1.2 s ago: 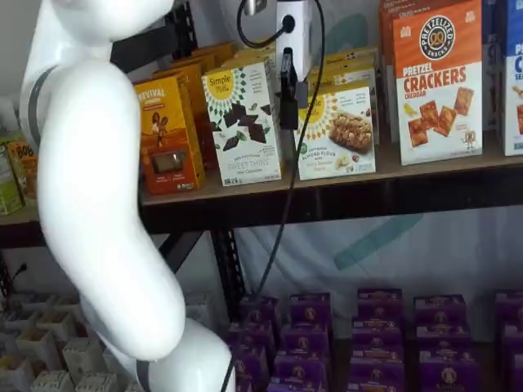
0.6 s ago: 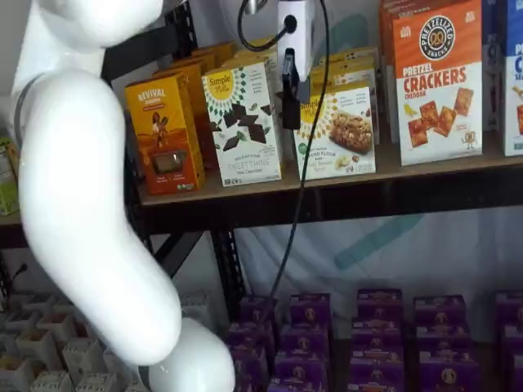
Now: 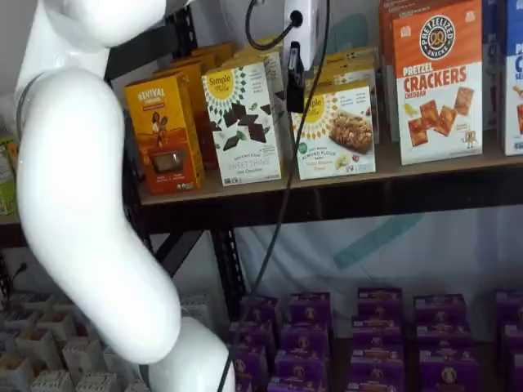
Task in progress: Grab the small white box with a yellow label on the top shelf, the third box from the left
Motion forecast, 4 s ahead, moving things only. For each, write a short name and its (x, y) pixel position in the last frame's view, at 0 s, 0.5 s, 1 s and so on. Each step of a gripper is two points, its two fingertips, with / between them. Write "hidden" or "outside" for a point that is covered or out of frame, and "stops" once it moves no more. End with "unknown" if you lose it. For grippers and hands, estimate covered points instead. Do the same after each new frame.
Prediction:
gripper: (296, 110)/(306, 79) (309, 116)/(316, 87) (316, 121)/(323, 95) (320, 124)/(326, 103) (322, 127)/(327, 107) (321, 125)/(325, 109) (320, 124)/(324, 112) stops

